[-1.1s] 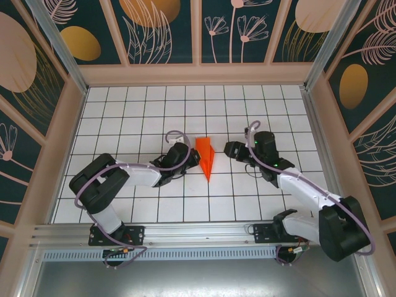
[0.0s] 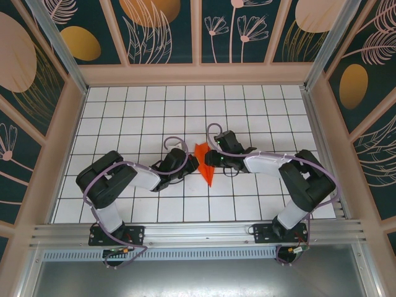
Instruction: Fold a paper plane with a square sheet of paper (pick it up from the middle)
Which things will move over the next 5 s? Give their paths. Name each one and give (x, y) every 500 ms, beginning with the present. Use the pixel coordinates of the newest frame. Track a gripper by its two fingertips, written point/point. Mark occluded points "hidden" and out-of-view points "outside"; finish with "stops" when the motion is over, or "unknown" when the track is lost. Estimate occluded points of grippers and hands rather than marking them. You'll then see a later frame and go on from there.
orange paper plane: (205, 161) (205, 162) (205, 162) (205, 162) (206, 162) (210, 161) (214, 160) (214, 156) (214, 144) (214, 131) (214, 123)
robot's left gripper: (197, 161)/(197, 161) (196, 162)/(197, 162) (196, 162)/(196, 162) (196, 163)/(197, 162) (196, 163)/(197, 163) (179, 158)/(193, 150) (170, 163)/(187, 154) (168, 164)/(186, 155) (168, 164)/(185, 155) (167, 164)/(185, 155) (165, 155)/(183, 146)
robot's right gripper: (207, 159)/(213, 160) (202, 165)/(211, 166) (201, 170)/(209, 171) (203, 170)/(210, 171) (207, 168)/(208, 168) (215, 164)/(215, 164) (215, 164)/(218, 164) (216, 162)/(217, 162) (216, 134)/(217, 134) (216, 129)/(218, 129) (213, 123)/(221, 124)

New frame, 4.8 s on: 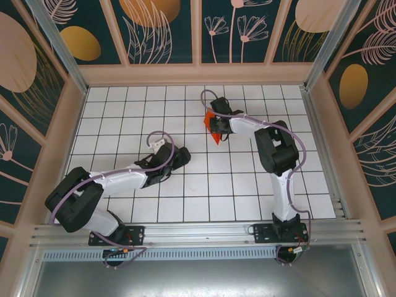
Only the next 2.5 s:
robot's left gripper: (167, 163)/(185, 154) (152, 142)/(171, 132) (106, 141)/(127, 131) (99, 147)/(122, 140) (104, 141)/(126, 137) (104, 137)/(126, 133)
robot's right gripper: (215, 128)/(218, 128) (220, 107)/(232, 110) (279, 126)/(298, 137) (273, 134)/(294, 141) (271, 132)/(291, 136) (269, 132)/(290, 136)

